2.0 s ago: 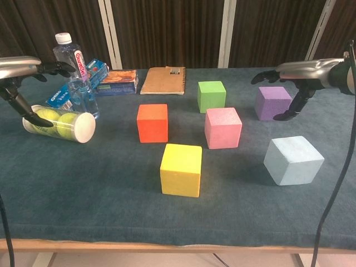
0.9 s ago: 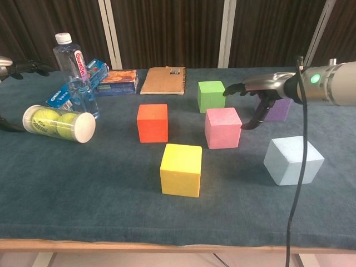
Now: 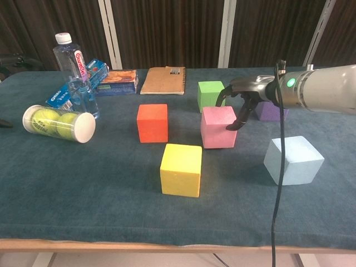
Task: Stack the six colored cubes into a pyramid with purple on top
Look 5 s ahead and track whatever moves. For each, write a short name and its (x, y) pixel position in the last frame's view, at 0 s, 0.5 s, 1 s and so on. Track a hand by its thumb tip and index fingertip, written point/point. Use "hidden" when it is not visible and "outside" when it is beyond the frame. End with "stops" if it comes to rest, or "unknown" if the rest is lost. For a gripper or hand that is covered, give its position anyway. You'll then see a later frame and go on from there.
light blue cube: (293, 160) (293, 160) (293, 160) (293, 160) (293, 160) (293, 160) (293, 159) (290, 133) (274, 129) (264, 127) (258, 130)
left robot hand: (13, 126)/(43, 67) (7, 127)/(38, 65) (6, 126)/(37, 65) (1, 123)/(31, 61) (0, 123)/(23, 61) (0, 125)/(18, 62) (0, 125)/(14, 61) (0, 123)/(12, 60) (0, 123)/(11, 59) stops
right robot hand: (226, 128)/(217, 107) (225, 131)/(217, 109) (227, 134)/(216, 103) (232, 128)/(217, 92) (295, 147)/(263, 103) (328, 167)/(290, 123) (312, 166)/(289, 137) (305, 141)/(291, 112) (287, 134)/(277, 109) (276, 133)/(267, 109) (270, 136)/(261, 111)

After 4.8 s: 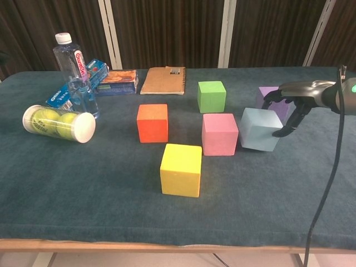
light blue cube: (260, 129) (256, 132) (251, 133) (247, 133) stops
left robot hand: (0, 123)/(9, 58) (0, 123)/(9, 59) (0, 123)/(9, 59) (0, 123)/(8, 59) (0, 123)/(8, 58) (6, 117)/(25, 53) (58, 127)/(81, 69) (116, 122)/(127, 76) (146, 113)/(142, 87) (157, 114)/(146, 97) (153, 123)/(145, 103)
right robot hand: (273, 135)/(263, 110) (267, 137)/(259, 112) (261, 138)/(253, 113) (257, 139)/(248, 112) (257, 139)/(244, 108) (286, 127)/(265, 86) outside outside outside outside outside

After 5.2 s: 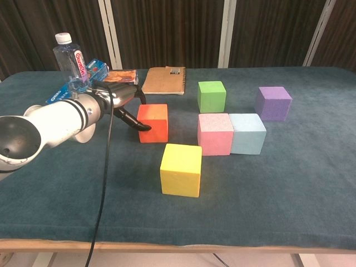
orange cube: (153, 123) (154, 123) (157, 123) (162, 125) (168, 131) (174, 132) (179, 133) (182, 135) stops
left robot hand: (151, 128)/(145, 105) (152, 131)/(150, 105) (155, 129)/(153, 104) (159, 134)/(159, 106) (165, 141)/(166, 111) (171, 142)/(170, 113) (176, 143)/(174, 115) (179, 145)/(177, 116) (180, 146)/(180, 116) stops

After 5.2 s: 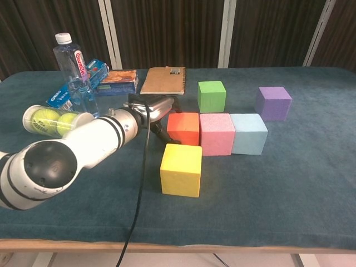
left robot hand: (181, 143)/(180, 114) (181, 144)/(180, 114) (181, 145)/(182, 114) (180, 145)/(185, 113) (169, 134)/(174, 99) (133, 118)/(135, 78) (38, 115)/(46, 68) outside outside outside outside
right robot hand: outside outside outside outside outside outside outside (306, 132)/(271, 83) (242, 141)/(218, 102) (220, 156)/(202, 119) (208, 175)/(191, 132)

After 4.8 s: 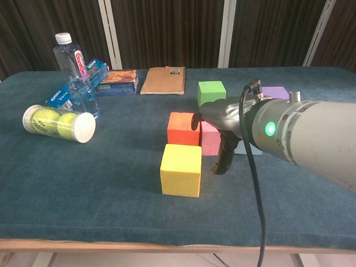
yellow cube: (181, 170) (181, 170) (181, 170) (180, 169) (186, 128) (209, 96) (207, 105) (205, 106) (203, 108) (203, 107) (204, 105)
right robot hand: (211, 171)/(194, 129) (203, 180)/(187, 137) (196, 184)/(184, 145) (191, 180)/(183, 145) (199, 139)/(189, 102) (223, 102)/(210, 72) (221, 110)/(208, 83) (217, 110)/(205, 84) (216, 112)/(203, 87) (215, 111)/(202, 86) (215, 105)/(200, 82)

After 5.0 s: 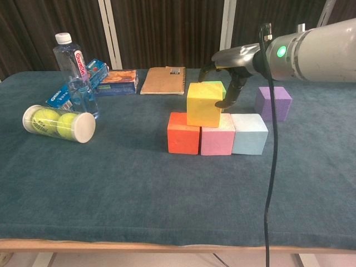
right robot hand: (215, 105)/(200, 82) (216, 102)/(201, 75) (218, 107)/(206, 84) (214, 102)/(202, 80) (214, 108)/(201, 86) (214, 110)/(200, 88) (214, 109)/(199, 83) (228, 97)/(211, 64) (281, 70)/(267, 36) (273, 80)/(264, 50) (231, 90)/(224, 62)

